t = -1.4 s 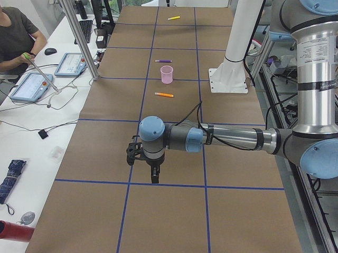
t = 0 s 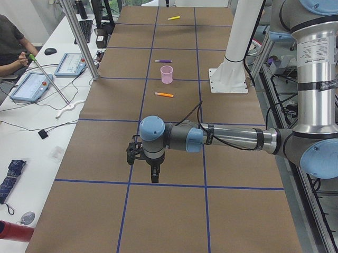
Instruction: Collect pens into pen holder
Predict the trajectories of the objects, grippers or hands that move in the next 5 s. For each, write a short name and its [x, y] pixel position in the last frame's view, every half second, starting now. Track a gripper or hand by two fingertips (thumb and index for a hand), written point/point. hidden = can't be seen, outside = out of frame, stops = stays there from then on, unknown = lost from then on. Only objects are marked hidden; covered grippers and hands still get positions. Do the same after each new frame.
yellow pen: [174, 18] [174, 18] [174, 18] [174, 18] [174, 18] [174, 18] [173, 18] [172, 19] [171, 19] [163, 15] [157, 18]
robot's left gripper: [156, 180]/[157, 162] [158, 173]/[159, 155] [157, 171]/[159, 153] [158, 172]/[160, 154] [158, 172]/[160, 154] [158, 172]/[160, 154] [158, 172]/[160, 154] [158, 171]/[160, 153] [157, 171]/[160, 153] [157, 168]/[159, 150] [153, 163]/[157, 145]
robot's right gripper: [168, 8]/[167, 3] [169, 10]/[168, 5] [171, 16]/[169, 11] [173, 17]/[170, 13] [174, 18]/[172, 14] [175, 20]/[173, 16] [174, 20]/[173, 17] [174, 19]/[173, 19] [171, 20]/[170, 19] [163, 16]/[163, 16] [156, 17]/[156, 16]

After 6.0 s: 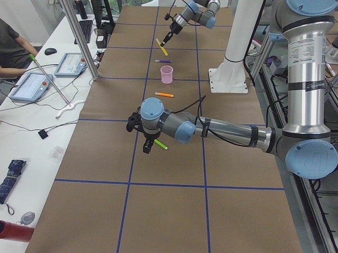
yellow pen: [162, 47] [163, 55] [164, 63] [165, 69] [165, 72] stops
hand on the left: outside outside outside outside outside outside outside [33, 54]/[35, 56] [39, 51]/[43, 54] [50, 47]/[55, 51] [51, 48]/[55, 51]
hand on the right: [31, 55]/[31, 60] [31, 55]/[31, 60] [31, 55]/[31, 60] [31, 55]/[31, 60] [31, 55]/[31, 60] [31, 55]/[32, 59] [31, 54]/[33, 58] [32, 54]/[34, 56] [45, 44]/[49, 45] [66, 30]/[72, 27] [73, 28]/[79, 26]
robot's left gripper: [148, 149]/[155, 134] [147, 144]/[154, 129] [147, 143]/[154, 129] [150, 142]/[157, 130] [156, 139]/[164, 129] [154, 141]/[163, 134] [155, 142]/[163, 134] [155, 141]/[162, 135] [151, 142]/[159, 136] [152, 144]/[158, 138] [153, 144]/[158, 140]
robot's right gripper: [161, 48]/[162, 47] [161, 57]/[161, 57] [162, 60]/[162, 60] [164, 62]/[165, 60] [164, 53]/[166, 50] [162, 37]/[163, 33] [165, 27]/[165, 23] stops

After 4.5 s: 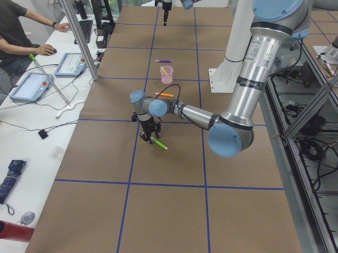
green pen: [159, 143] [159, 143] [158, 143] [156, 128] [154, 102] [157, 81] [161, 72] [164, 68] [165, 71] stops
hand on the right: [67, 30]/[72, 27] [73, 28]/[79, 26] [80, 27]/[86, 25] [83, 26]/[89, 25] [82, 25]/[88, 25] [81, 25]/[87, 24] [81, 25]/[87, 24] [78, 27]/[84, 27] [72, 32]/[77, 33] [69, 34]/[74, 35] [69, 33]/[74, 35]
robot's left gripper: [152, 144]/[158, 138] [153, 144]/[158, 140] [155, 143]/[157, 141] [153, 137]/[154, 135] [150, 100]/[152, 99] [156, 65]/[157, 64] [157, 60]/[159, 60] [159, 62]/[161, 61] [162, 62]/[163, 62] [159, 62]/[164, 58] [155, 74]/[161, 67]
robot's right gripper: [165, 26]/[166, 22] [165, 26]/[165, 22] [165, 26]/[165, 22] [164, 26]/[165, 22] [163, 24]/[164, 20] [161, 25]/[162, 21] [160, 25]/[161, 21] [159, 26]/[161, 22] [159, 28]/[161, 25] [160, 38]/[162, 34] [162, 49]/[164, 45]

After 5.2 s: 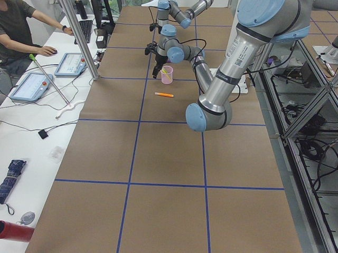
robot's right gripper: [162, 52]/[164, 48] [161, 57]/[162, 53] [164, 60]/[164, 56] [164, 62]/[164, 58] [164, 63]/[164, 60] stops

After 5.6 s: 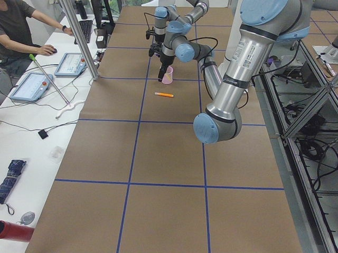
hand on the right: [69, 33]/[73, 35] [69, 33]/[73, 35] [69, 33]/[73, 35] [69, 33]/[73, 35] [70, 37]/[74, 39] [69, 37]/[74, 38] [67, 37]/[73, 37] [62, 39]/[68, 39] [52, 43]/[56, 44] [44, 46]/[48, 48] [44, 46]/[48, 48]
robot's left gripper: [160, 82]/[164, 73] [160, 83]/[164, 74] [160, 85]/[164, 76] [160, 86]/[164, 77] [160, 87]/[164, 79] [158, 89]/[162, 81] [160, 96]/[166, 89] [160, 95]/[165, 87] [159, 96]/[164, 89] [160, 97]/[164, 90] [162, 96]/[164, 93]
robot's right gripper: [160, 58]/[160, 56] [162, 56]/[163, 55] [166, 61]/[166, 60] [165, 64]/[165, 63] [164, 64]/[164, 63] [165, 58]/[165, 54] [164, 48]/[164, 43] [163, 39]/[162, 34] stops

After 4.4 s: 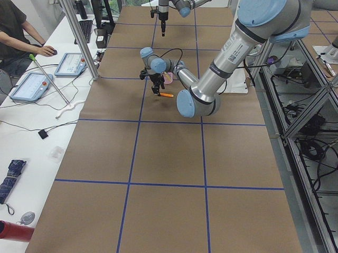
orange pen: [164, 95] [164, 95] [164, 94] [161, 82] [158, 68] [159, 61] [163, 60] [164, 64] [166, 68] [166, 71] [166, 71]
robot's left gripper: [160, 96]/[164, 90] [161, 97]/[164, 92] [162, 96]/[163, 94] [161, 88]/[162, 87] [155, 66]/[156, 64] [158, 56]/[160, 55] [161, 59]/[163, 58] [162, 60]/[164, 60] [159, 61]/[166, 57] [150, 85]/[158, 78] [147, 129]/[152, 117]
robot's right gripper: [163, 37]/[163, 32] [163, 37]/[163, 32] [163, 36]/[163, 32] [161, 33]/[161, 29] [161, 32]/[161, 29] [160, 32]/[160, 28] [160, 32]/[160, 28] [160, 32]/[160, 28] [160, 32]/[160, 28] [158, 26]/[158, 21] [159, 14]/[159, 10]

